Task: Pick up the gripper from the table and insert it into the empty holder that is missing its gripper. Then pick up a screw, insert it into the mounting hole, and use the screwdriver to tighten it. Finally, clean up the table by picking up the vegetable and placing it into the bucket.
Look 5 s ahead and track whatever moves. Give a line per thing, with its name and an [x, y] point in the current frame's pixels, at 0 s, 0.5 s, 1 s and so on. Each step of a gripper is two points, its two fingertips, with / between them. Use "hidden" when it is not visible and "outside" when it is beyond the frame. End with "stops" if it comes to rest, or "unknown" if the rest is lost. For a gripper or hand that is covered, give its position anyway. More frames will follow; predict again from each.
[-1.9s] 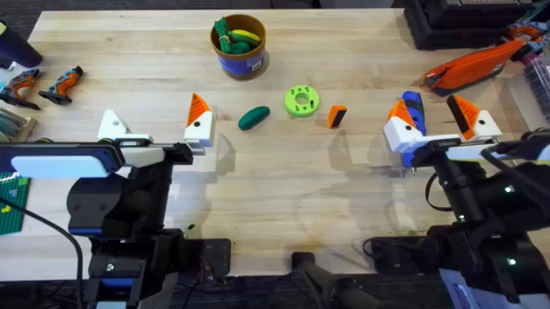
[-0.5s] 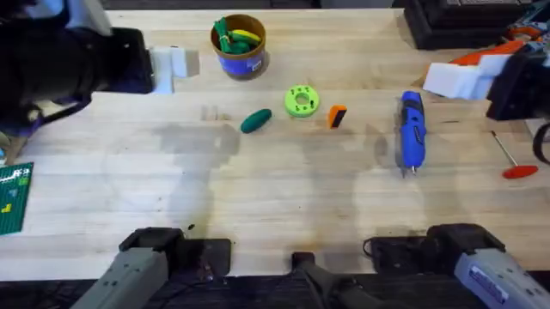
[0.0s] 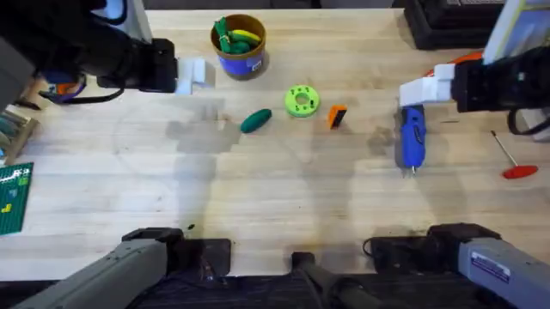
left gripper: [137, 76]/[209, 79] [148, 82]/[214, 88] [198, 88]/[250, 113] [227, 98]/[270, 129] [234, 106]/[275, 138] [243, 111]/[267, 131] [249, 113]/[261, 126] [250, 93]/[263, 106] [246, 67]/[260, 82] [232, 55]/[266, 83] [220, 47]/[273, 88]

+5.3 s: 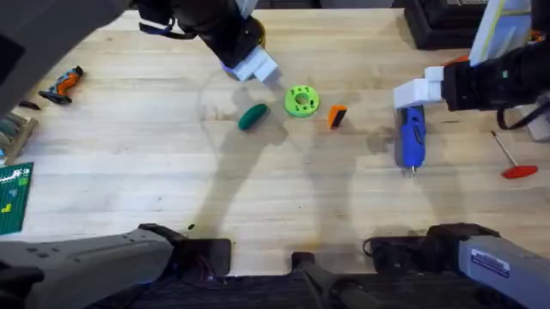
left gripper: [217, 40]/[272, 83] [222, 23]/[281, 63] [187, 7]/[265, 34] [138, 26]/[237, 43] [89, 45]/[210, 52] [101, 94]/[189, 69] [122, 110]/[200, 90] [148, 105]/[228, 110] [189, 105]/[263, 142] [217, 116]/[279, 171] [221, 119]/[280, 175]

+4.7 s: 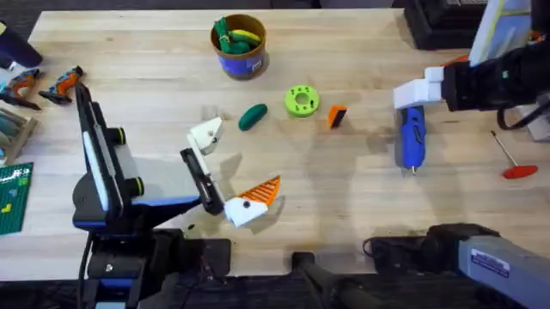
right gripper: [398, 106]/[465, 104] [398, 106]/[465, 104] [398, 106]/[465, 104] [398, 106]/[465, 104] [398, 105]/[465, 103] [398, 102]/[465, 100] [394, 99]/[461, 98] [379, 107]/[442, 106] [346, 114]/[400, 111] [321, 115]/[370, 107] [314, 118]/[361, 115]

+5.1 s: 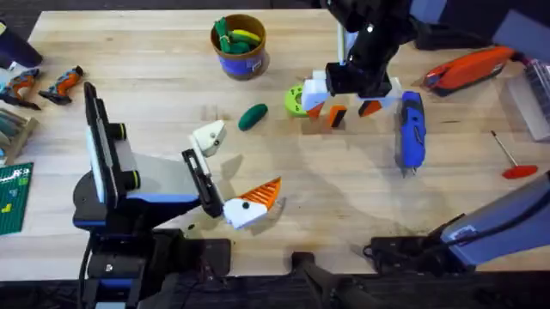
orange gripper fingertip with black pad: [337, 116] [337, 116] [337, 116] [337, 116] [340, 106] [343, 94] [326, 62] [311, 66] [296, 89] [289, 97] [280, 102]
right gripper: [314, 118]/[360, 117] [315, 120]/[357, 118] [316, 122]/[353, 119] [324, 121]/[354, 119] [330, 111]/[351, 110] [336, 98]/[347, 98] [317, 66]/[332, 73] [302, 71]/[318, 81] [291, 94]/[303, 103] [287, 101]/[297, 110] [278, 106]/[288, 115]

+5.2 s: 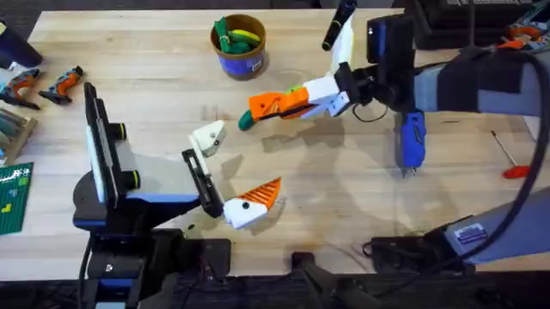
orange gripper fingertip with black pad: [274, 106] [267, 116] [261, 126] [254, 132] [246, 137] [242, 140] [240, 141] [236, 140] [232, 138] [227, 136] [223, 134]
right gripper: [272, 109]/[281, 118] [266, 119]/[275, 127] [260, 129]/[269, 137] [254, 135]/[264, 142] [249, 140]/[258, 147] [246, 142]/[255, 149] [244, 144]/[254, 151] [240, 142]/[250, 150] [233, 139]/[243, 147] [227, 136]/[237, 145] [223, 134]/[233, 142]

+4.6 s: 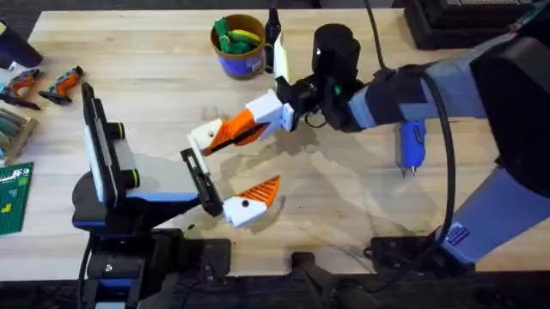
left gripper: [221, 118]/[279, 174] [218, 118]/[278, 171] [217, 117]/[278, 169] [216, 117]/[278, 168] [222, 119]/[279, 171] [238, 125]/[280, 174] [255, 131]/[281, 177] stops
right gripper: [226, 136]/[235, 144] [222, 133]/[232, 142] [221, 132]/[230, 141] [221, 132]/[230, 141] [222, 133]/[232, 143] [219, 130]/[233, 145] [216, 126]/[234, 147] [267, 101]/[292, 111] [308, 82]/[343, 78] [307, 93]/[340, 82] [306, 102]/[336, 86]

